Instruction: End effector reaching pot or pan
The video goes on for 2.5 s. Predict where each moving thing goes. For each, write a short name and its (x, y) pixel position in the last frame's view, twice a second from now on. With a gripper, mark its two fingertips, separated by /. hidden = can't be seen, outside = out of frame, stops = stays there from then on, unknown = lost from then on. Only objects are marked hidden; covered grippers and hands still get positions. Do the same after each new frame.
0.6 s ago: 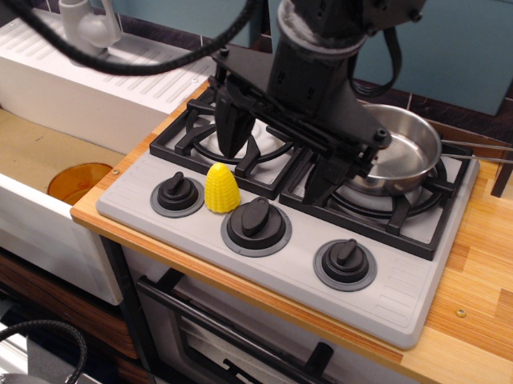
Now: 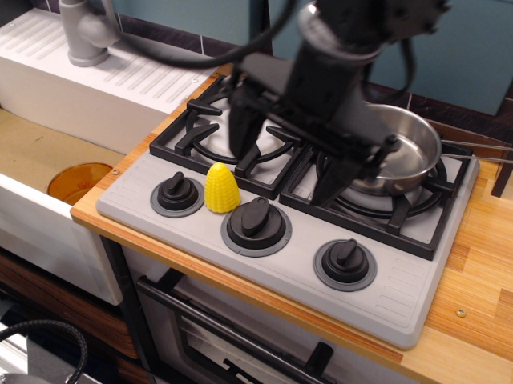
black robot gripper: (239, 156)/(318, 203) (291, 129)/(365, 172) (323, 100)/(389, 134) (301, 94)/(362, 124) (302, 119)/(361, 147) (302, 138)/(359, 167)

